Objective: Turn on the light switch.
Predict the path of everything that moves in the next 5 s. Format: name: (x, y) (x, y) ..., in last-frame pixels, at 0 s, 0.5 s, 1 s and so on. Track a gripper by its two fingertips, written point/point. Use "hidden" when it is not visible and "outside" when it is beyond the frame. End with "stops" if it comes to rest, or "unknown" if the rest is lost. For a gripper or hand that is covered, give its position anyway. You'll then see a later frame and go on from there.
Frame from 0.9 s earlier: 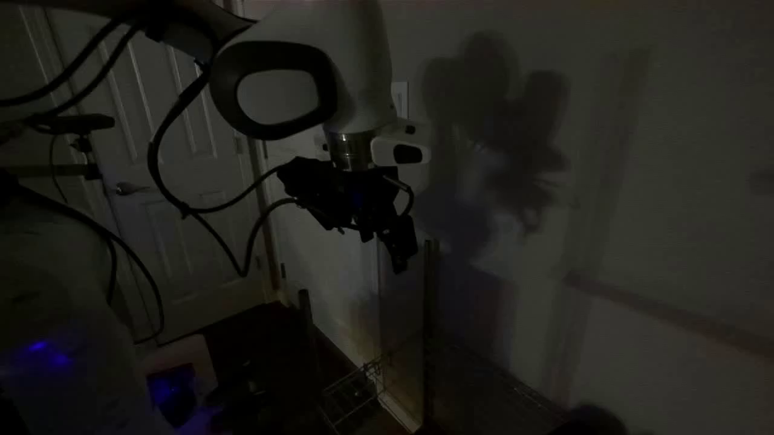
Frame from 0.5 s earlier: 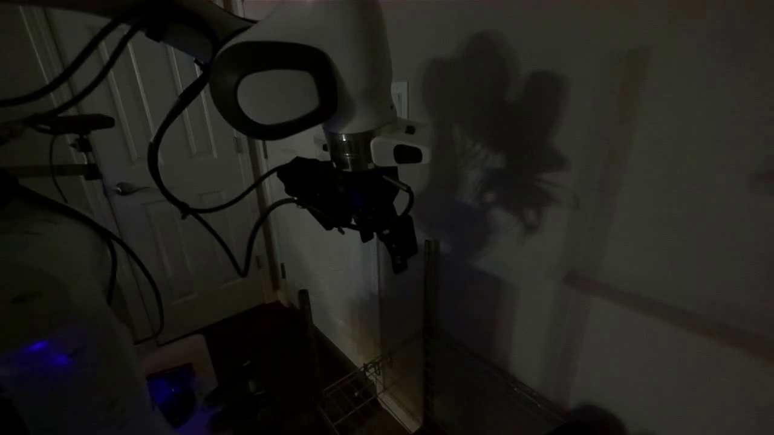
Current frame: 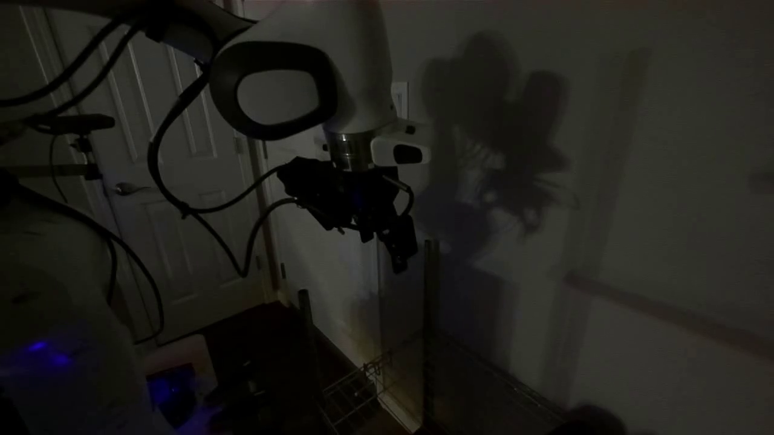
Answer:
gripper: (398, 270)/(369, 242) (400, 226)/(367, 208) (373, 166)/(338, 162) (357, 152)/(323, 151) (358, 152)/(323, 151) (350, 150)/(316, 150) (346, 136)/(314, 140) (362, 125)/(346, 128) (372, 116)/(371, 116) (377, 105)/(377, 105) (389, 103)/(389, 103)

